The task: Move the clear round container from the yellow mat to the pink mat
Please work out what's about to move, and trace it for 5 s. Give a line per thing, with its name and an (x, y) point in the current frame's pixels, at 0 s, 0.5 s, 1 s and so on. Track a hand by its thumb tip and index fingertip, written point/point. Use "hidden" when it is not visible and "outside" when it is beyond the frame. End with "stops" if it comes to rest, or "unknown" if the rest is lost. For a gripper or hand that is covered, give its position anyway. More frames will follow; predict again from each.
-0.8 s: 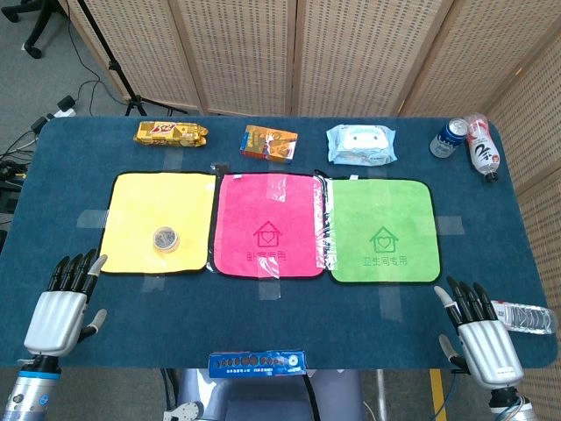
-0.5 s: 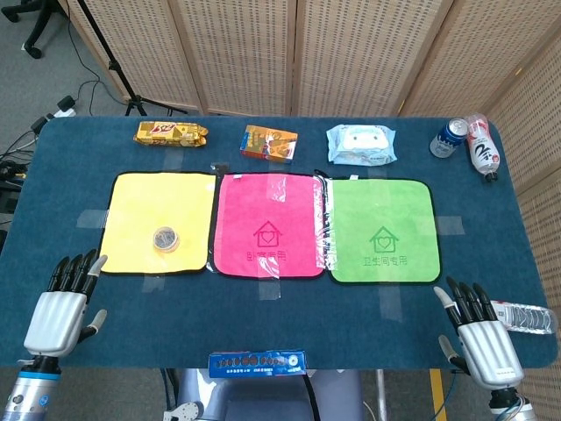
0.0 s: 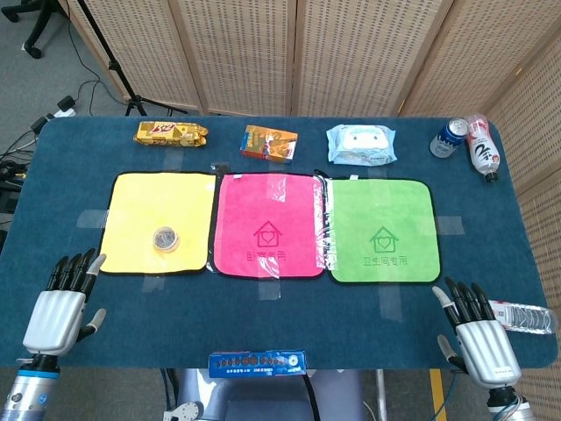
left robot hand: (103, 310)/(104, 256) (106, 313)/(107, 258) (113, 318)/(110, 261) (122, 299)/(106, 246) (128, 280)/(107, 239) (145, 269)/(126, 235) (157, 264)/(138, 232) (159, 257)/(138, 229) (164, 252)/(143, 228) (171, 250)/(150, 225) (182, 247)/(160, 220)
right robot hand: (440, 336)/(434, 288) (441, 338)/(434, 289) (442, 337)/(436, 289) (440, 339)/(434, 290) (439, 339)/(433, 290) (438, 339)/(431, 291) (436, 339)/(428, 292) (434, 340)/(426, 293) (434, 340)/(425, 293) (432, 342)/(422, 294) (430, 342)/(420, 295)

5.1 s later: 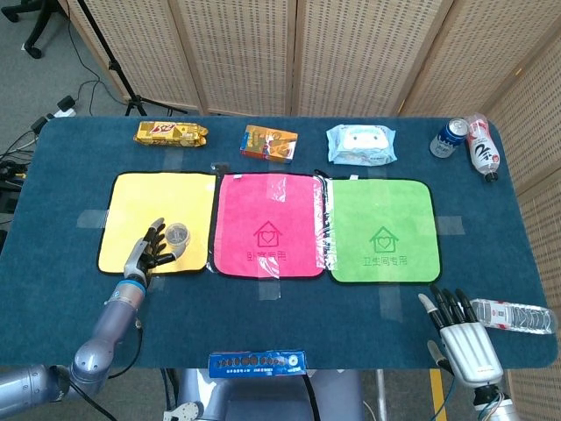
clear round container: (177, 236) (190, 235) (202, 234) (213, 233) (226, 233) (241, 233) (252, 233) (267, 237) stops
left robot hand: (184, 246)/(162, 219) (197, 247)/(176, 219) (210, 245)/(189, 217) (222, 246)/(202, 217) (235, 249)/(216, 218) (251, 250)/(233, 217) (264, 249)/(245, 215) (278, 256)/(260, 221) (240, 231)/(222, 187) (176, 258)/(163, 207) (131, 287)/(128, 235)
right robot hand: (430, 342)/(420, 296) (430, 341)/(420, 295) (430, 341)/(420, 294) (430, 341)/(421, 294) (431, 340)/(422, 294) (433, 340)/(423, 294) (434, 341)/(424, 295) (436, 341)/(427, 295) (437, 342)/(428, 296) (443, 337)/(437, 290) (450, 333)/(446, 285)

